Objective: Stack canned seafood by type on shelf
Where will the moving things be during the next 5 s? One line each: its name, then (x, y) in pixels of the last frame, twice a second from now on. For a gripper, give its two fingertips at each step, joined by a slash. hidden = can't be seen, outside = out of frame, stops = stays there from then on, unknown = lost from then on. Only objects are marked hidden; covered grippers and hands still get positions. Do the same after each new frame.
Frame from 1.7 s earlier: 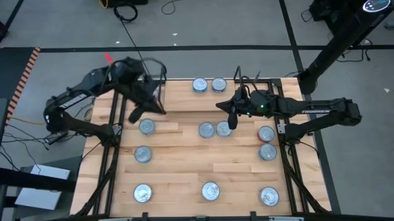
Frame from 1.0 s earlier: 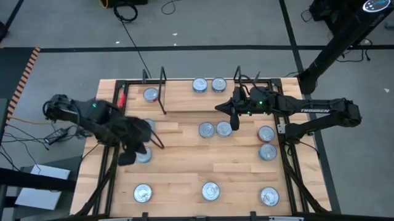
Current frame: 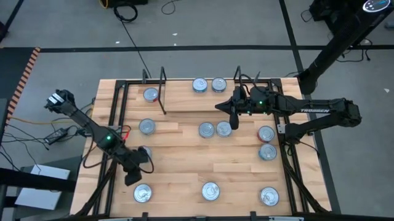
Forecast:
pink-labeled seafood can: (143, 193) (143, 194) (144, 194) (159, 181) (177, 166) (196, 160) (201, 159) (201, 159) (200, 159) stops
robot's left gripper: (141, 178)/(141, 179) (142, 182)/(142, 186) (142, 184)/(143, 185) (148, 185)/(148, 185) (171, 161)/(171, 161) (192, 151)/(192, 151) (194, 150)/(194, 150) (200, 147)/(200, 147) (201, 148)/(201, 148) (201, 150)/(201, 150) (201, 152)/(201, 152)
robot's right gripper: (215, 107)/(215, 107) (215, 106)/(215, 106) (215, 106)/(215, 106) (215, 106)/(215, 106) (215, 105)/(215, 104) (214, 118)/(214, 118) (211, 147)/(211, 146) (210, 166)/(210, 165) (206, 166)/(206, 166) (203, 162)/(204, 162) (199, 160)/(200, 159)

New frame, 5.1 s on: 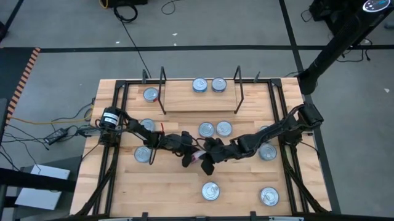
robot's left gripper: (201, 153)/(201, 154) (201, 152)/(201, 152) (196, 145)/(196, 145) (186, 145)/(186, 146) (198, 152)/(201, 160) (194, 151)/(202, 164) (192, 149)/(198, 162) (192, 153)/(197, 162) (193, 156)/(196, 161) (188, 125)/(191, 131) (183, 91)/(186, 96)
robot's right gripper: (200, 158)/(200, 158) (200, 157)/(200, 157) (201, 159)/(201, 159) (220, 150)/(220, 149) (236, 142)/(236, 142) (244, 139)/(244, 139) stops

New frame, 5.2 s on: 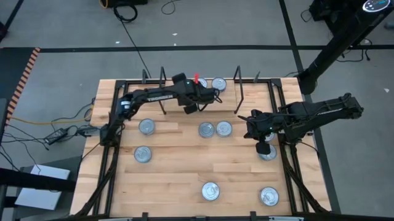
robot's left gripper: (181, 87)/(183, 93) (180, 86)/(182, 91) (182, 86)/(184, 92) (181, 88)/(183, 94) (181, 92)/(183, 101) (182, 98)/(185, 105) (186, 101)/(186, 101) (182, 104)/(182, 104) (182, 102)/(182, 102) (179, 97)/(179, 97) (175, 96)/(175, 96)

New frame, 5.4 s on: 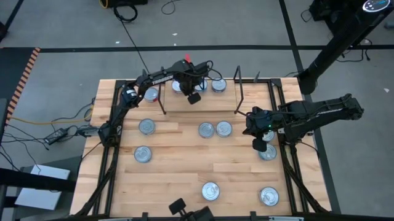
robot's left gripper: (187, 93)/(187, 93) (185, 89)/(185, 89) (183, 87)/(183, 87) (180, 86)/(180, 86) (181, 86)/(181, 86) (202, 100)/(202, 100) (221, 129)/(221, 129) (231, 148)/(231, 148) (226, 157)/(226, 157) (202, 151)/(202, 151) (198, 137)/(198, 137)
robot's right gripper: (243, 134)/(243, 134) (243, 133)/(243, 133) (243, 133)/(243, 133) (243, 133)/(243, 133) (243, 133)/(243, 133) (249, 124)/(249, 124) (240, 134)/(239, 133) (240, 138)/(240, 138) (237, 141)/(237, 141) (224, 138)/(224, 138) (233, 133)/(235, 132)

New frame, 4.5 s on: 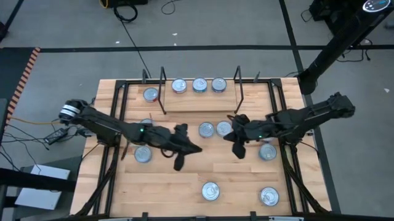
blue-labeled seafood can: (269, 196) (269, 196) (269, 196) (269, 196) (269, 196) (269, 198) (264, 195) (246, 180) (223, 161) (211, 147) (211, 147)
robot's left gripper: (202, 151)/(202, 151) (198, 137)/(198, 137) (199, 129)/(199, 129) (198, 132)/(198, 132) (199, 125)/(199, 125) (198, 125)/(198, 125) (198, 125)/(198, 125) (198, 125)/(198, 125) (198, 125)/(198, 125) (195, 121)/(195, 121) (195, 120)/(195, 120)
robot's right gripper: (224, 138)/(224, 138) (233, 133)/(235, 132) (237, 137)/(240, 136) (248, 179)/(249, 176) (270, 189)/(269, 185) (266, 190)/(265, 186) (262, 191)/(262, 190) (250, 170)/(250, 170) (228, 155)/(228, 155) (216, 142)/(216, 142) (213, 146)/(214, 144)

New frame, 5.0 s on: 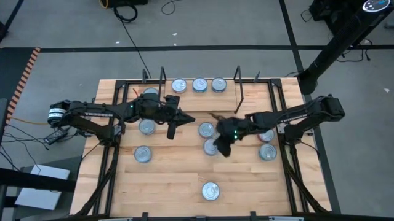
robot's right gripper: (213, 146)/(214, 144) (212, 158)/(212, 154) (209, 157)/(209, 153) (212, 156)/(212, 153) (213, 154)/(214, 151) (214, 153)/(214, 152) (214, 150)/(214, 150) (212, 145)/(212, 145) (212, 149)/(212, 149) (214, 150)/(214, 150) (210, 151)/(210, 151)

